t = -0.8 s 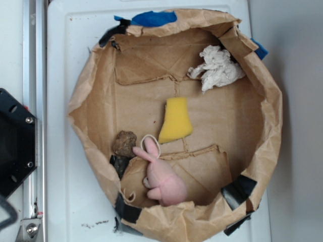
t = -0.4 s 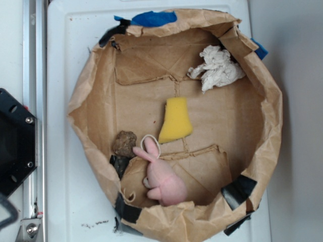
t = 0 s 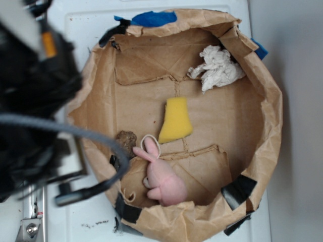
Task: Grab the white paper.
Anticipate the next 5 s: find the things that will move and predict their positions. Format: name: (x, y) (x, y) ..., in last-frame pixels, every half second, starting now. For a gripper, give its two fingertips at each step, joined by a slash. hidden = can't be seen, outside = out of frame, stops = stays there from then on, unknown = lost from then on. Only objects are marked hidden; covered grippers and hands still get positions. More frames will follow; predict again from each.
robot's right gripper: (60, 92)/(70, 170) (146, 74)/(169, 139) (147, 73)/(170, 138) (196, 47)/(215, 97) (206, 45)/(225, 91) (215, 67)/(234, 113) (176, 104)/(193, 153) (172, 93)/(189, 140) (170, 84)/(187, 128) (192, 71)/(209, 115) (197, 66)/(214, 110)

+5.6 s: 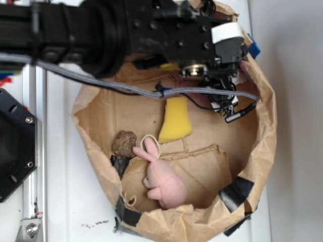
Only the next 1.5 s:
crumpled white paper: (218, 69) (218, 74) (219, 79) (220, 84)
robot's right gripper: (207, 61)/(226, 103) (211, 68)/(226, 98) (207, 76)/(215, 95) (197, 90)/(201, 111)

